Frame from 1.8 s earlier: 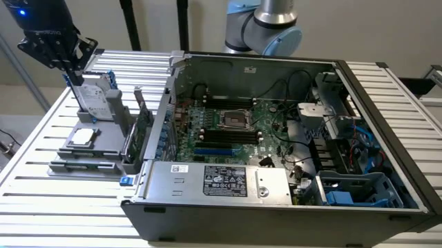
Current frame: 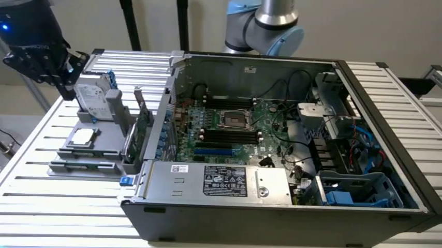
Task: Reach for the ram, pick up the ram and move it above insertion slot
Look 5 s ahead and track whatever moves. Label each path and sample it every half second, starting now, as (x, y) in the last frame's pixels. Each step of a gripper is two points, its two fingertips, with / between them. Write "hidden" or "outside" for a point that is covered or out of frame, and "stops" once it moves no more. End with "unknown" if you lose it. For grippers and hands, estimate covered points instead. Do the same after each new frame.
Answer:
gripper: (72, 98)/(71, 98) (68, 105)/(68, 105) (65, 110)/(65, 110) stops

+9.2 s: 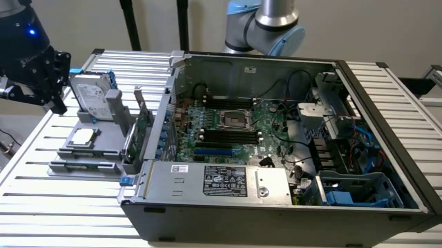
gripper: (61, 113)/(61, 113) (60, 113)/(60, 113) (62, 112)/(59, 115) (65, 109)/(55, 119) (66, 114)/(56, 124) (66, 120)/(57, 130) (66, 126)/(57, 137) (68, 130)/(59, 141) (70, 134)/(61, 144) (72, 137)/(64, 147) (73, 140)/(66, 150)

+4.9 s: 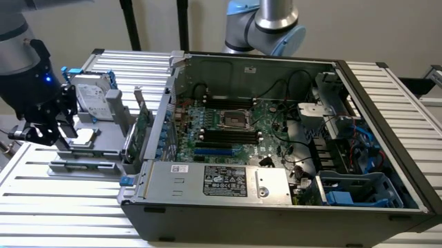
gripper: (73, 139)/(65, 150) (75, 142)/(68, 153) (76, 145)/(70, 156) (78, 147)/(72, 158) (80, 150)/(74, 161) (81, 153)/(76, 163) (83, 155)/(77, 166) (84, 158)/(79, 168) (85, 160)/(81, 171) (87, 162)/(82, 173) (88, 163)/(83, 174)

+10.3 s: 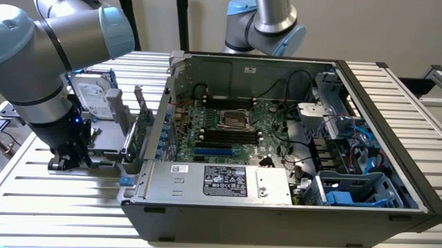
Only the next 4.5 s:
green RAM stick: (84, 167) (83, 164) (81, 161) (79, 155) (76, 149) (74, 143) (76, 136) (80, 128) (83, 120) (87, 113)
gripper: (86, 166)/(86, 167) (85, 165)/(85, 166) (84, 162)/(83, 164) (81, 158)/(80, 159) (77, 151)/(76, 153) (76, 145)/(75, 146) (77, 137)/(76, 139) (80, 130)/(79, 131) (85, 121)/(84, 123) (92, 112)/(92, 113)

